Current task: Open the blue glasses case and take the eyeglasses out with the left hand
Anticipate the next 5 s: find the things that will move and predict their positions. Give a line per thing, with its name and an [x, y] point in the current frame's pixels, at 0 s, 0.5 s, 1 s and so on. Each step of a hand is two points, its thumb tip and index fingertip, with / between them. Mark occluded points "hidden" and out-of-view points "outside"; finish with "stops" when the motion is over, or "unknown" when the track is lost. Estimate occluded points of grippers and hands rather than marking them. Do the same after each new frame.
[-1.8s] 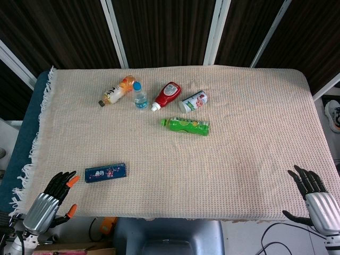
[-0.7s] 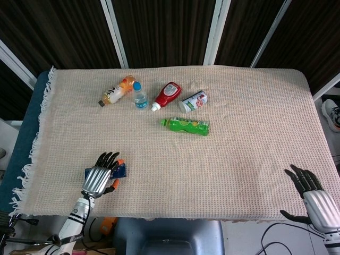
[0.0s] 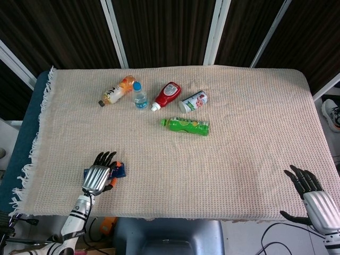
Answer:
blue glasses case: [105, 173] [104, 172] [103, 171] [101, 167] [103, 165] [103, 165] [103, 165] [98, 171] [97, 182] [103, 196] [112, 204]
thin-framed eyeglasses: hidden hidden hidden [100, 173] [100, 173] [100, 173] [100, 173] [100, 178] [102, 185] [110, 195] [119, 201]
left robot hand: [116, 178]/[120, 164] [115, 177]/[120, 165] [113, 175]/[118, 164] [110, 160]/[115, 150] [104, 155]/[110, 146] [88, 164]/[95, 157] [82, 174]/[89, 167] [82, 184]/[89, 178] [88, 196]/[96, 192] [102, 207]/[111, 202] [115, 206]/[123, 203]

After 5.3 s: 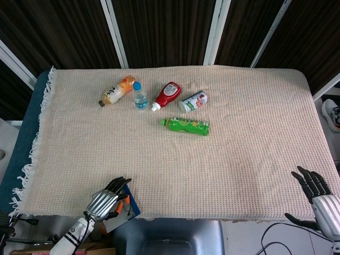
blue glasses case: [117, 207] [119, 207] [122, 203] [124, 194] [124, 188] [127, 186] [127, 186] [127, 186] [127, 186] [127, 188] [127, 190]
thin-framed eyeglasses: [123, 202] [125, 200] [127, 195] [130, 185] [130, 178] [129, 176] [129, 176] [129, 176] [129, 176] [129, 178] [129, 180]
left robot hand: [122, 202]/[128, 201] [127, 194]/[130, 197] [131, 187]/[134, 190] [134, 175]/[136, 178] [131, 167]/[136, 164] [129, 164]/[137, 149] [126, 172]/[133, 155] [124, 177]/[131, 164] [125, 175]/[130, 166] [125, 175]/[130, 167] [126, 175]/[130, 169]

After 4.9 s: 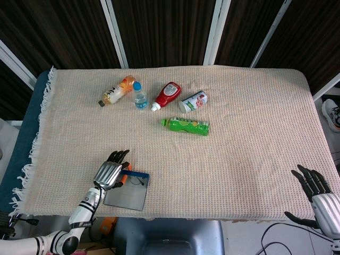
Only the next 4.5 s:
blue glasses case: [127, 190] [127, 190] [126, 189] [126, 179] [125, 168] [124, 163] [123, 155] [121, 142] stops
thin-framed eyeglasses: [129, 180] [129, 180] [129, 179] [129, 170] [129, 164] [126, 174] [125, 178] stops
left robot hand: [126, 175]/[130, 168] [126, 175]/[131, 169] [127, 174]/[131, 168] [127, 165]/[131, 159] [125, 156]/[128, 149] [122, 152]/[124, 145] [120, 146]/[122, 138] [116, 140]/[117, 126] [103, 162]/[105, 138] [85, 185]/[89, 157]
right robot hand: [284, 212]/[291, 171] [284, 212]/[291, 171] [284, 212]/[291, 171] [285, 212]/[291, 171] [285, 213]/[291, 171] [286, 214]/[293, 171] [287, 213]/[295, 171] [287, 212]/[294, 170] [280, 214]/[285, 173] [275, 216]/[276, 175]

